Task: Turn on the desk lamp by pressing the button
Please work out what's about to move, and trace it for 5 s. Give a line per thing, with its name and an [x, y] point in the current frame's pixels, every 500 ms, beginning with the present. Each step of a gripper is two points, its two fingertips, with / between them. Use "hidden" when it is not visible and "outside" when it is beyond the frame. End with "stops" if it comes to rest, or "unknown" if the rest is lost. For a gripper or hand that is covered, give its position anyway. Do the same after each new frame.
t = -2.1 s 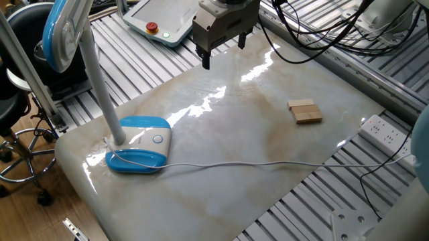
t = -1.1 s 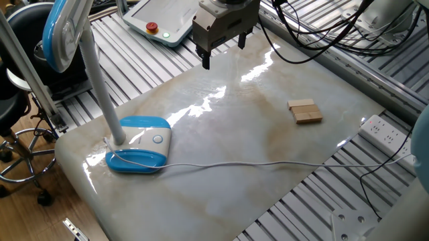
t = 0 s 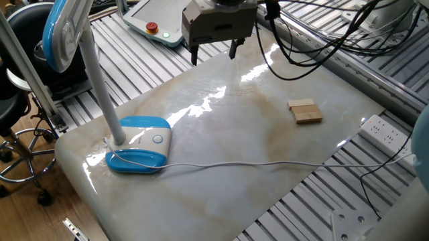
gripper: [212, 59]/[214, 59] [212, 62]/[214, 61] [217, 63]/[219, 62] [215, 62]/[218, 61] [215, 61]/[217, 60] [221, 64]/[224, 63] [223, 63]/[225, 63] [221, 59]/[224, 59] [210, 56]/[213, 55] [202, 55]/[204, 54] [202, 51]/[205, 51]

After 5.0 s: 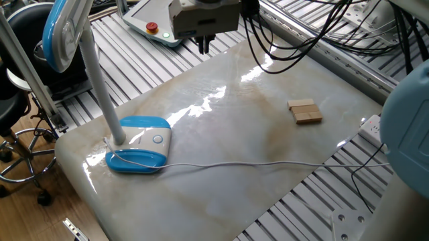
gripper: [202, 51]/[205, 51] [203, 50]/[206, 50] [193, 50]/[195, 49] [194, 51]/[197, 51] [184, 51]/[187, 50] [170, 56]/[173, 55] [162, 67]/[165, 66] [162, 75]/[165, 74] [161, 83]/[170, 80] [163, 86]/[172, 83] [168, 90]/[176, 86]

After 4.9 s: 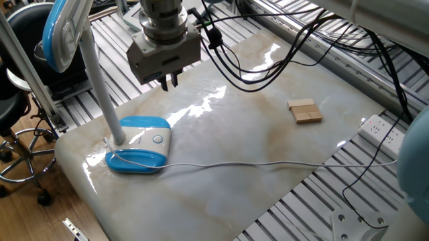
gripper: [166, 87]/[174, 84] [170, 94]/[179, 90] [169, 99]/[177, 95] [168, 100]/[177, 96] [164, 103]/[172, 100] [160, 108]/[168, 105] [160, 114]/[168, 112] [160, 121]/[168, 119] [161, 126]/[168, 123] [159, 131]/[166, 127] [159, 133]/[166, 129]

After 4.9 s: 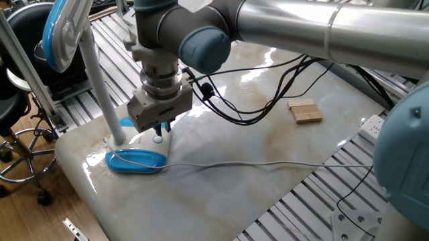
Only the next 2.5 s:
gripper: [159, 132]/[167, 129] [158, 135]/[166, 132] [158, 137]/[165, 134] [162, 130]/[176, 123] [173, 114]/[186, 106] [184, 101]/[196, 91]

